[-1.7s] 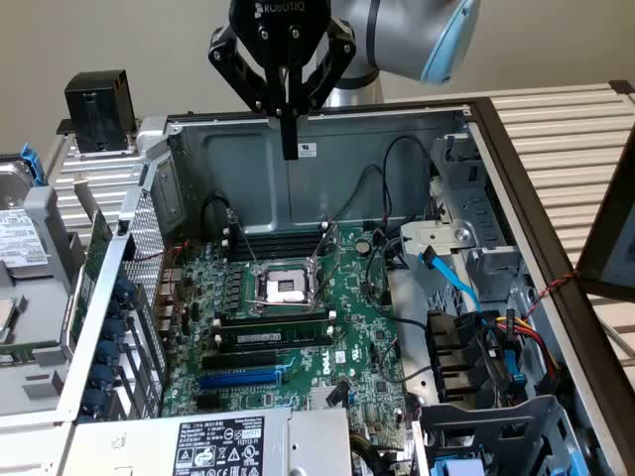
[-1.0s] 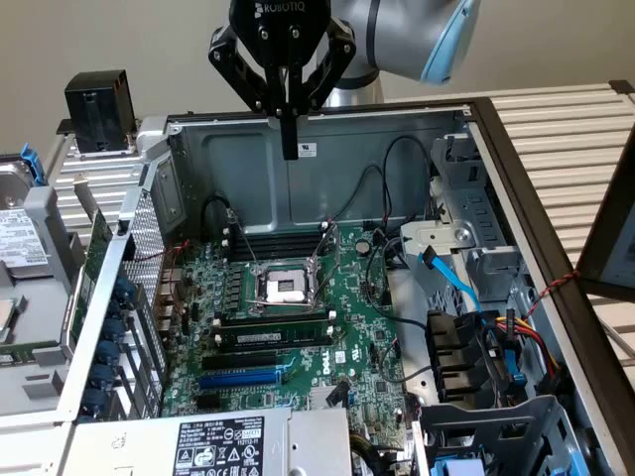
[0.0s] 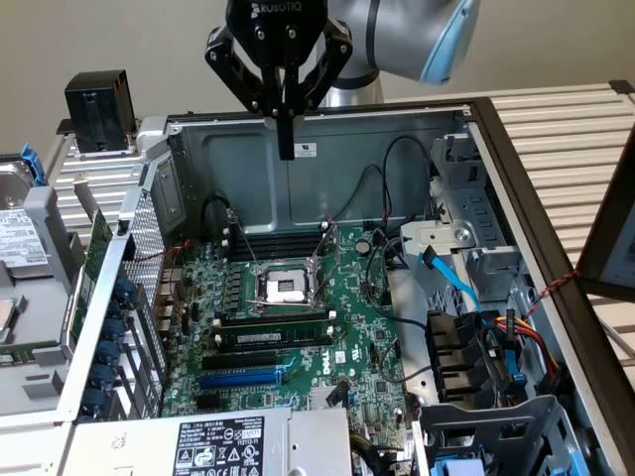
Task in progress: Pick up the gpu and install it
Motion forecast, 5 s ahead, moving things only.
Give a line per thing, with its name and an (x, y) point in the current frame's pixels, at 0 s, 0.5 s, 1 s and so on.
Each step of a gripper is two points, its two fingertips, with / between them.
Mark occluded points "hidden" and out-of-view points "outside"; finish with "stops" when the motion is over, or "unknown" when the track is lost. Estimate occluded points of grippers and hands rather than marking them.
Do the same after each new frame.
gripper: (309, 169)/(309, 169) (281, 172)/(280, 172) (252, 176)/(251, 176) (224, 179)/(223, 179) (194, 182)/(194, 182) (162, 185)/(161, 186) (126, 190)/(126, 190) (94, 195)/(93, 195) (66, 199)/(65, 199) (37, 203)/(36, 203) (8, 206)/(8, 206)

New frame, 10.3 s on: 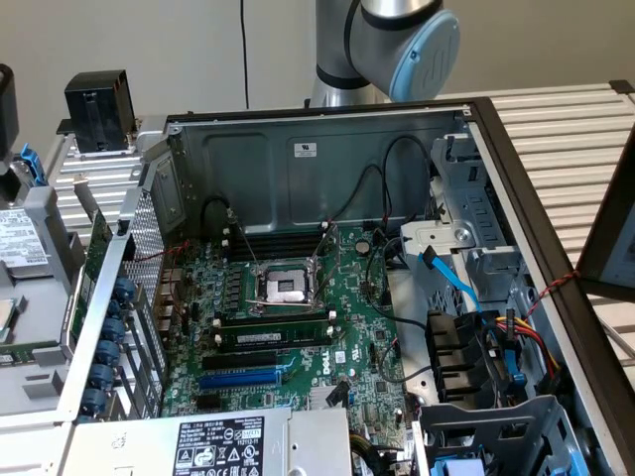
gripper: outside outside outside (3, 243)/outside (5, 256)/outside (21, 264)/outside (32, 272)/outside (37, 280)/outside (41, 284)/outside (45, 291)/(4, 294) (49, 297)/(8, 300)

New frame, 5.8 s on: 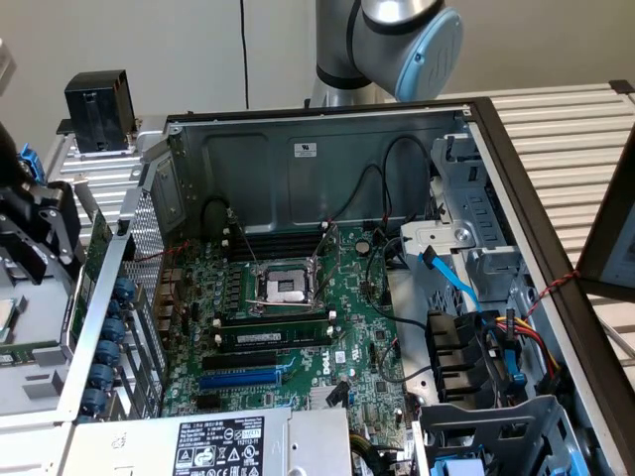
gripper: (56, 304)/(15, 307) (64, 303)/(24, 306) (69, 308)/(30, 311) (73, 314)/(34, 317) (76, 317)/(38, 321) (78, 317)/(39, 320) (77, 316)/(37, 321) (79, 320)/(39, 325) (86, 324)/(46, 329) stops

